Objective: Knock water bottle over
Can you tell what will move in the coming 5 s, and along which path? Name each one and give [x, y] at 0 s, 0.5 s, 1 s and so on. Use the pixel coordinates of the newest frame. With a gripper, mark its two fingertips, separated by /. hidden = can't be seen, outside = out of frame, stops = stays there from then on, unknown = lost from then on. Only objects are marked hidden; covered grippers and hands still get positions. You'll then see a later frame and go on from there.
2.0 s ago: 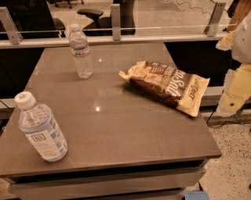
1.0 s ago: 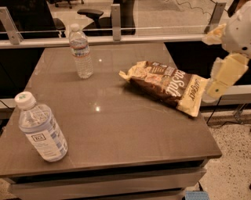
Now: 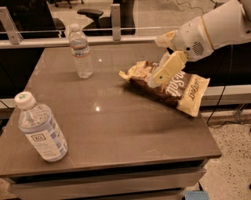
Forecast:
clear water bottle with red-trimmed label: [81, 52] [81, 52] [81, 52] [81, 52] [81, 52] [80, 52] [80, 52] [81, 53] [83, 54] [81, 48] [80, 42]
robot gripper with yellow fingers: [150, 85]/[156, 41] [139, 82]/[145, 39] [128, 79]/[134, 37] [110, 76]/[115, 37] [92, 73]/[97, 37] [84, 71]/[88, 37] [77, 70]/[80, 38] [76, 67]/[79, 40] [76, 62]/[80, 44] [77, 58]/[77, 39] [78, 54]/[74, 34]

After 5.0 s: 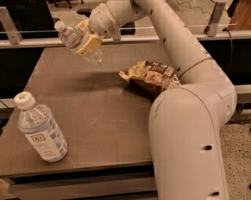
clear water bottle with red-trimmed label: [80, 42] [80, 45] [80, 48] [83, 54] [84, 63] [85, 71] [86, 74] stops
robot gripper with yellow fingers: [78, 54]/[74, 34] [79, 57]/[73, 37] [80, 60]/[72, 40] [83, 66]/[74, 48] [85, 75]/[75, 57] [87, 82]/[76, 65] [88, 85]/[78, 68] [99, 90]/[72, 65] [104, 91]/[70, 63] [106, 90]/[70, 62] [109, 86]/[74, 57]

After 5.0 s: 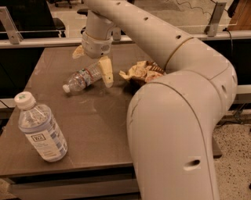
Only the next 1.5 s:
robot gripper with yellow fingers: [109, 86]/[74, 57] [119, 76]/[96, 41] [130, 64]/[123, 23] [134, 52]/[138, 12]

